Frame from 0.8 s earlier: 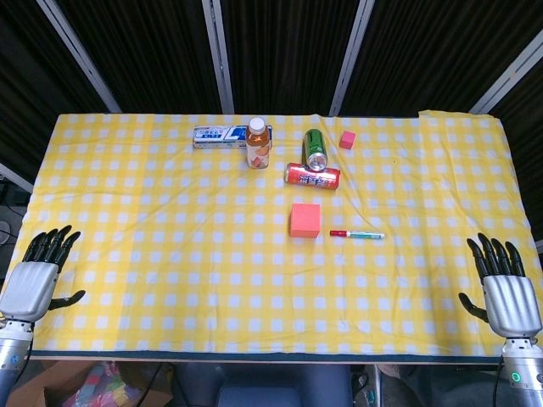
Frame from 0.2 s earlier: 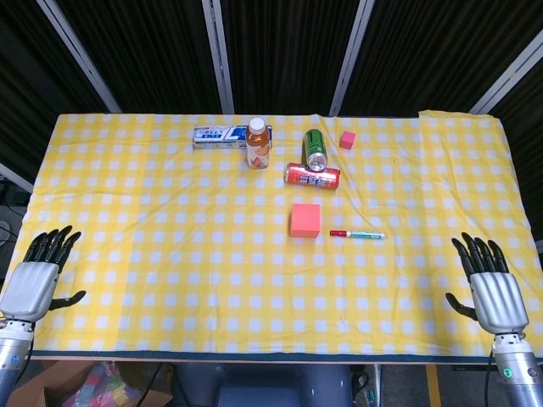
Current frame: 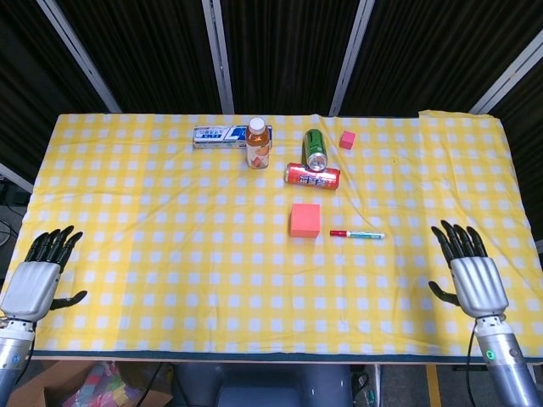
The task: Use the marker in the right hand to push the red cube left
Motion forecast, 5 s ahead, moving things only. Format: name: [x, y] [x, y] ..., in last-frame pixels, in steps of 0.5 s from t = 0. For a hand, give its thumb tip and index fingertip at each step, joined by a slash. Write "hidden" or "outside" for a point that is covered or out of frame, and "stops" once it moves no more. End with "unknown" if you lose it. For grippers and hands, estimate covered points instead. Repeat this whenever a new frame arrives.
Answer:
large red cube: [305, 220] [305, 220] [305, 220] [305, 220] [305, 220] [305, 220] [305, 220] [302, 221] [284, 220] [272, 220] [272, 220]
marker with red cap: [357, 235] [357, 235] [357, 235] [357, 235] [357, 235] [357, 233] [353, 229] [345, 226] [325, 226] [312, 226] [320, 222]
right robot hand: [430, 282]/[433, 227] [378, 253]/[377, 222] [365, 244]/[365, 219] [363, 240]/[364, 222] [364, 239]/[365, 224] [365, 237]/[366, 227] [361, 234]/[362, 226] [352, 230]/[354, 222] [333, 230]/[334, 221] [322, 230]/[322, 221] [329, 227]/[330, 218]

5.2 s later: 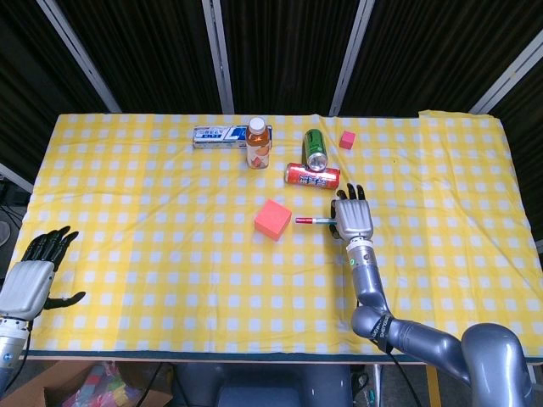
large red cube: [272, 220] [255, 221] [236, 225] [236, 225] [236, 225] [232, 225] [221, 226] [220, 228] [224, 226] stops
marker with red cap: [323, 220] [300, 222] [277, 231] [297, 225] [292, 222] [275, 224] [260, 227] [260, 229] [290, 224] [345, 227] [355, 231]
right robot hand: [332, 226]/[333, 217] [309, 226]/[310, 218] [287, 235]/[287, 226] [306, 229]/[307, 221] [301, 226]/[301, 218] [284, 227]/[284, 219] [270, 230]/[269, 222] [270, 231]/[268, 222] [300, 228]/[300, 219] [354, 232]/[356, 223] [363, 236]/[364, 227]

